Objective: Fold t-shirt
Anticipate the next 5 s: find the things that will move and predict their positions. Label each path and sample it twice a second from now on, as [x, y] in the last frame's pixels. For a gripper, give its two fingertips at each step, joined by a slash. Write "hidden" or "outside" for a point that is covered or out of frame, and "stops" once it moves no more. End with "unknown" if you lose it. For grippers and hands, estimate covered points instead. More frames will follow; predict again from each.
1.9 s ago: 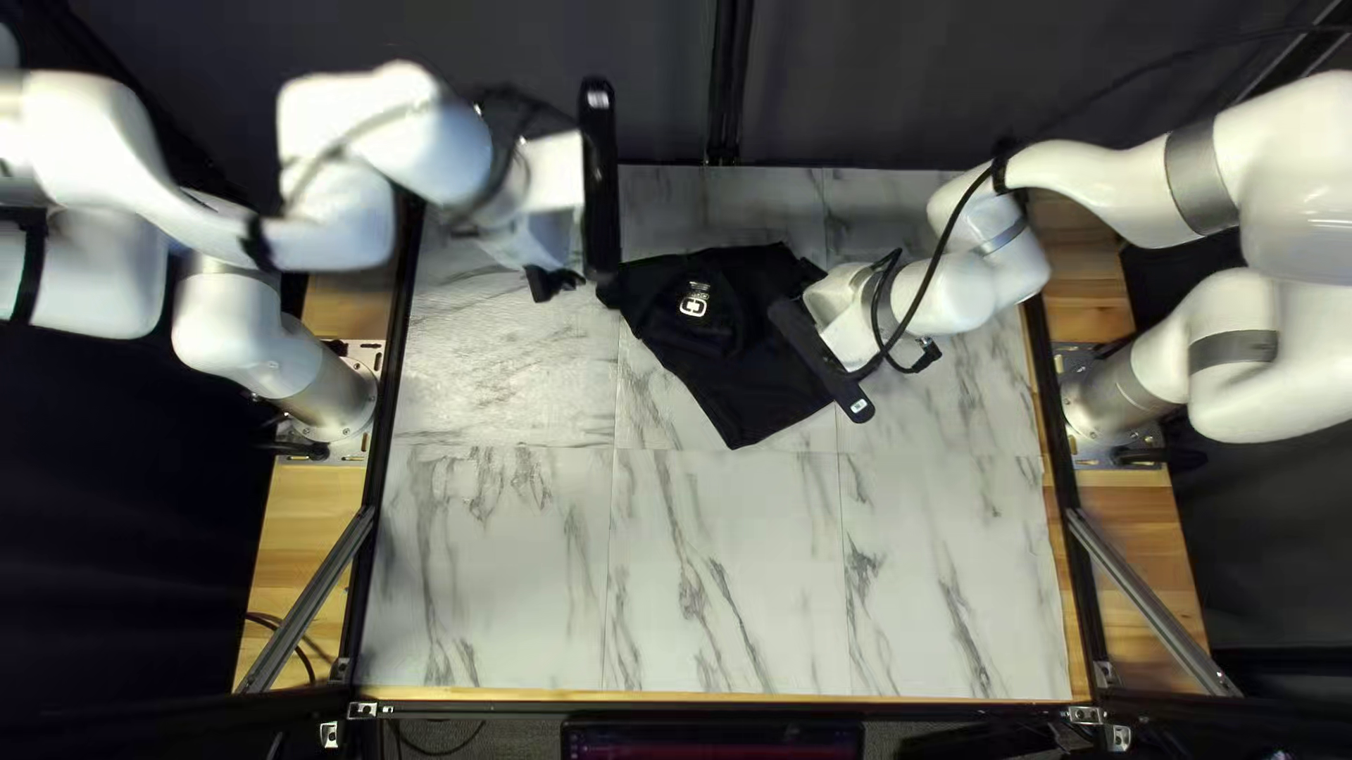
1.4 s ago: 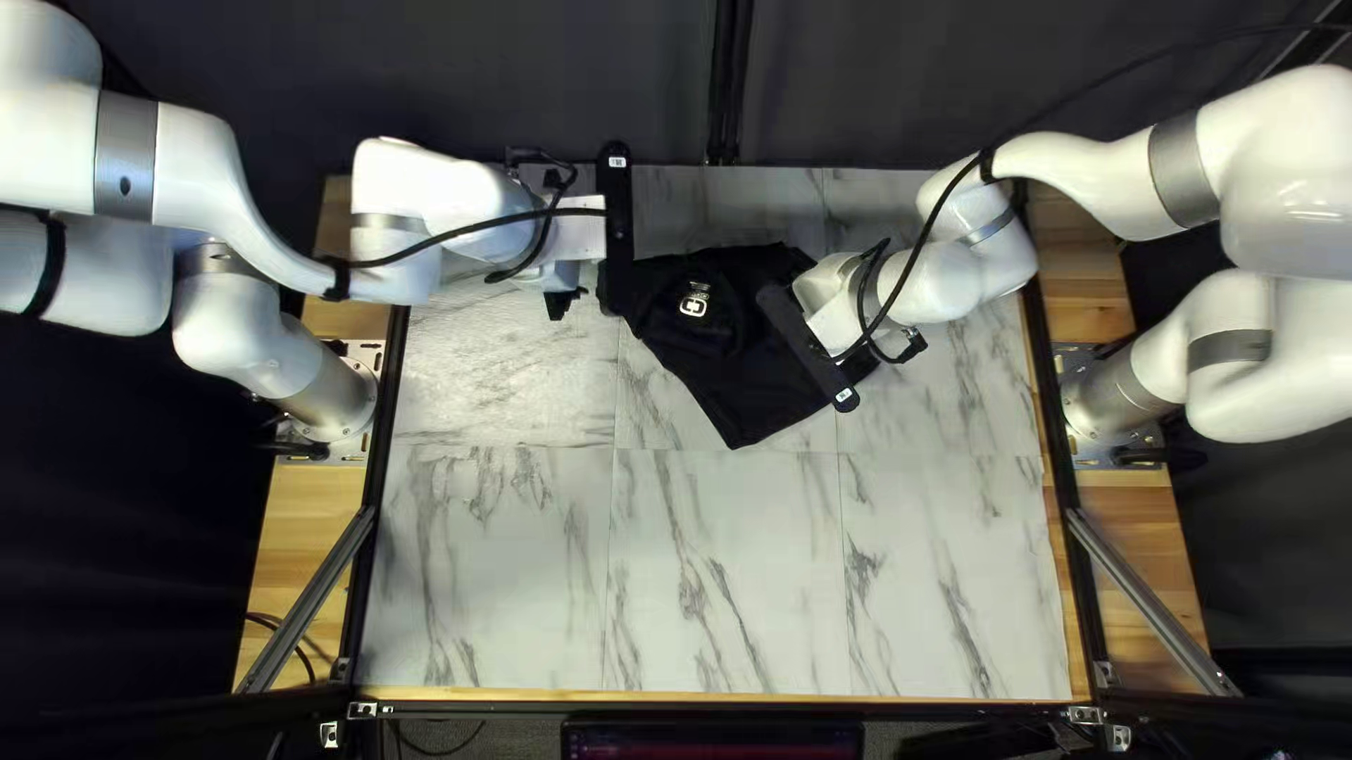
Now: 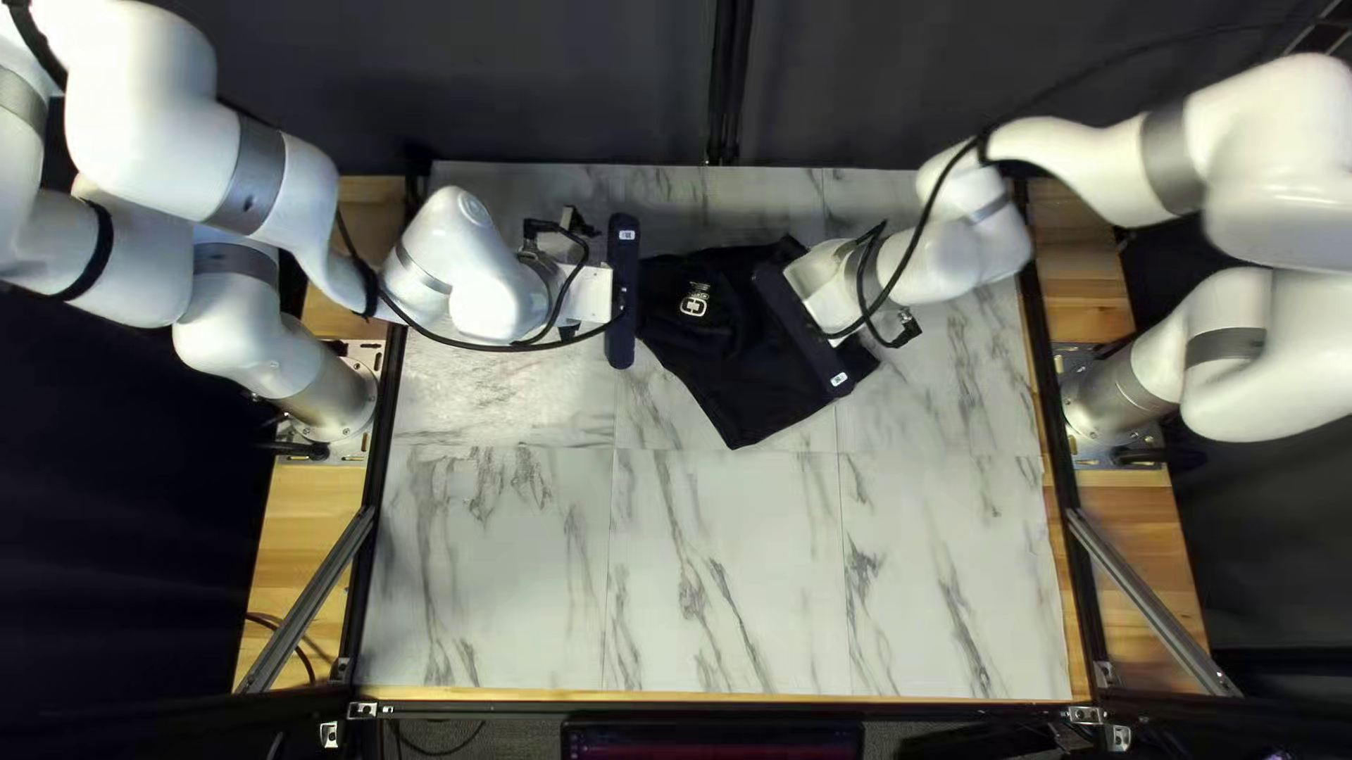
left gripper: [629, 283]/[629, 310] [625, 289]/[625, 306] [624, 290]/[624, 301] [625, 287]/[625, 297] [625, 286]/[625, 296] [624, 286]/[624, 297] [624, 287]/[624, 298] [633, 287]/[632, 298] [640, 290]/[638, 301] [647, 285]/[645, 296] [657, 273]/[655, 283]
right gripper: [769, 308]/[803, 355] [777, 310]/[811, 358] [772, 326]/[806, 376] [759, 350]/[790, 398] [755, 359]/[779, 396] [757, 359]/[772, 382] [758, 359]/[765, 369] [760, 359]/[766, 369] [760, 359]/[767, 369] [768, 341]/[774, 352] [780, 309]/[785, 319]

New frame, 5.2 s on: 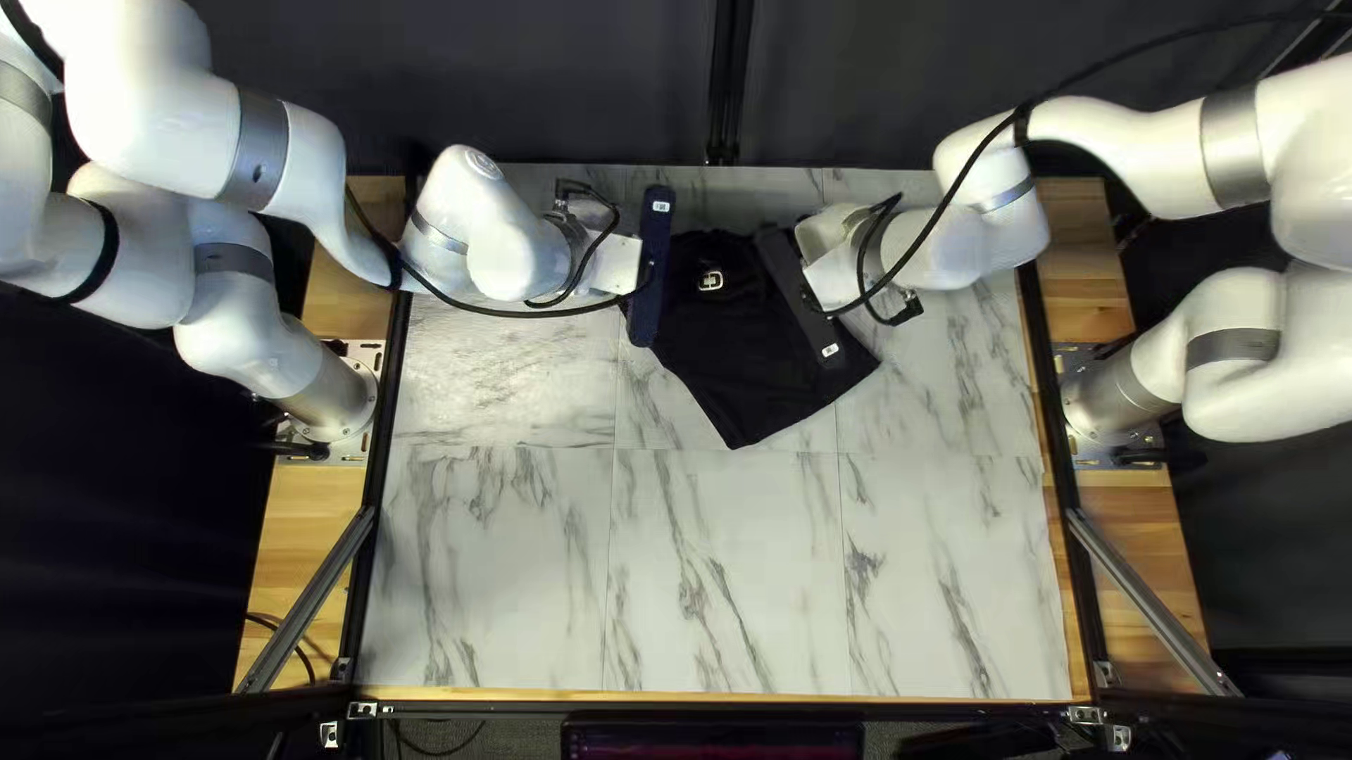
black t-shirt: [750, 334] [754, 334] [756, 334] [762, 339] [768, 343] [771, 349] stops
left gripper: [661, 268]/[659, 279] [682, 272]/[679, 283] [695, 281]/[693, 291] [710, 318]/[708, 328] [725, 355]/[723, 366] [734, 387]/[729, 397] [726, 410]/[722, 421] [733, 421]/[729, 431] [726, 422]/[722, 433] [730, 430]/[726, 440] [737, 436]/[733, 447]
right gripper: [784, 298]/[788, 308] [796, 285]/[800, 296] [805, 287]/[809, 298] [815, 309]/[819, 320] [825, 332]/[829, 342] [838, 360]/[842, 371] [855, 386]/[859, 397] [866, 391]/[870, 401] [870, 389]/[874, 399] [870, 386]/[875, 396] [869, 378]/[874, 392]

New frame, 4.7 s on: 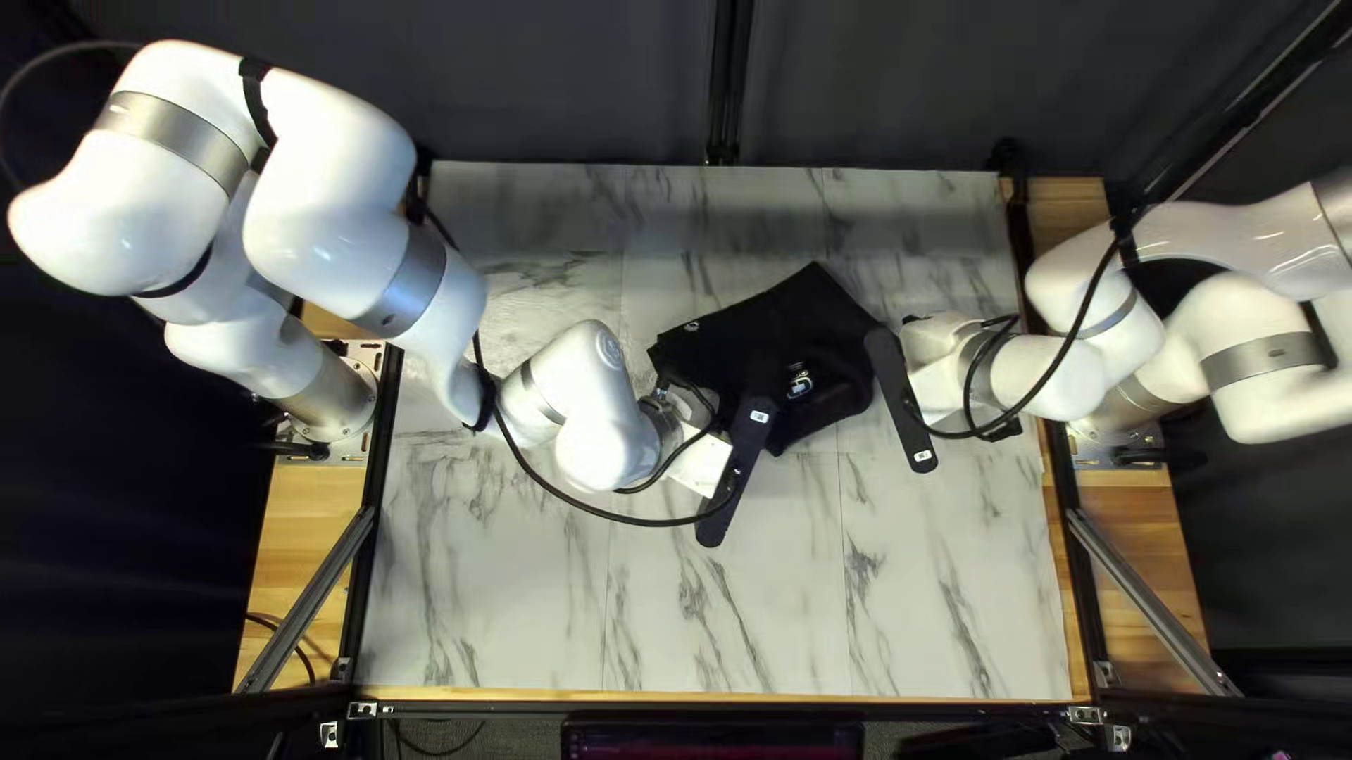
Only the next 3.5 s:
left gripper: [733, 433]/[729, 443] [739, 438]/[735, 448] [744, 438]/[737, 455] [739, 419]/[726, 455] [725, 362]/[706, 419] [697, 251]/[676, 318] [649, 132]/[623, 213] [608, 87]/[581, 184]
right gripper: [870, 384]/[875, 395] [868, 374]/[873, 391] [865, 363]/[875, 394] [863, 352]/[883, 405] [864, 329]/[887, 386] [883, 261]/[912, 330] [942, 207]/[978, 291] [972, 203]/[1008, 289]

